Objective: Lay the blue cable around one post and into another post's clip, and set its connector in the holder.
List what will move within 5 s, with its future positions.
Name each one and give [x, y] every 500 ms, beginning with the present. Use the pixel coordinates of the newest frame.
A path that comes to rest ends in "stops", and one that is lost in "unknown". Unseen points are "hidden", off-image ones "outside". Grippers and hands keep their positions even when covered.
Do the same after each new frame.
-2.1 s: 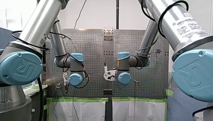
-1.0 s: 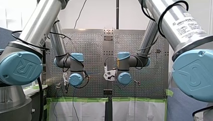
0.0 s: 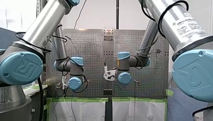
blue cable: [76, 90] [75, 91] [74, 92] [73, 91] [73, 87] [74, 82] [73, 78] [71, 75] [69, 71] [68, 69] [66, 67]
robot's left gripper: [83, 78] [82, 81] [82, 81] [82, 80] [81, 76] [81, 67] [76, 59] [72, 50] [70, 39] [68, 31] [65, 30]
robot's right gripper: [115, 72] [115, 72] [108, 83] [107, 84] [110, 73] [109, 60] [107, 54] [104, 49] [101, 43] [99, 38] [97, 35]

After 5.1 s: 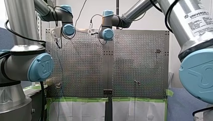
blue cable: [66, 67] [65, 67] [65, 67] [64, 68] [63, 68] [63, 69] [63, 70] [63, 72] [64, 72] stops
robot's left gripper: [65, 30] [63, 26] [61, 27] [57, 27] [55, 30] [58, 34] [58, 39] [60, 44] [60, 45] stops
robot's right gripper: [97, 34] [95, 30] [95, 31] [93, 31] [93, 31] [93, 34] [94, 40] [96, 45] [99, 52] [100, 56] [101, 58]

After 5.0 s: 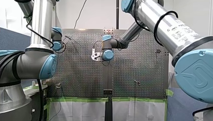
blue cable: [65, 73] [65, 73] [67, 72] [69, 72] [72, 70] [75, 69] [80, 69] [85, 70] [89, 69] [92, 68] [95, 67]
robot's left gripper: [61, 45] [62, 46] [65, 47] [65, 47] stops
robot's right gripper: [101, 58] [101, 59] [104, 63] [112, 68] [120, 73] [127, 79] [135, 93] [143, 105] [147, 105] [152, 100] [157, 97]

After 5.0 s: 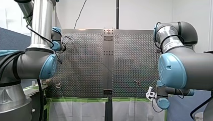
blue cable: [95, 67] [99, 67] [100, 68] [100, 67] [100, 67] [99, 67] [98, 67] stops
robot's left gripper: [64, 48] [63, 48] [63, 48] [63, 48] [63, 48] [63, 48] [60, 50] [62, 57] [61, 61] stops
robot's right gripper: [157, 97] [164, 102] [171, 105] [167, 95] [166, 89] [165, 88] [163, 88] [162, 88] stops

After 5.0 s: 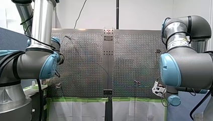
robot's left gripper: [61, 61] [63, 64] [62, 70] [60, 71] [57, 65] [56, 53] [53, 39] [54, 25] [60, 20] [60, 24] [62, 28]
robot's right gripper: [160, 88] [160, 88] [160, 88] [159, 88] [159, 88] [158, 88] [158, 88] [157, 87] stops

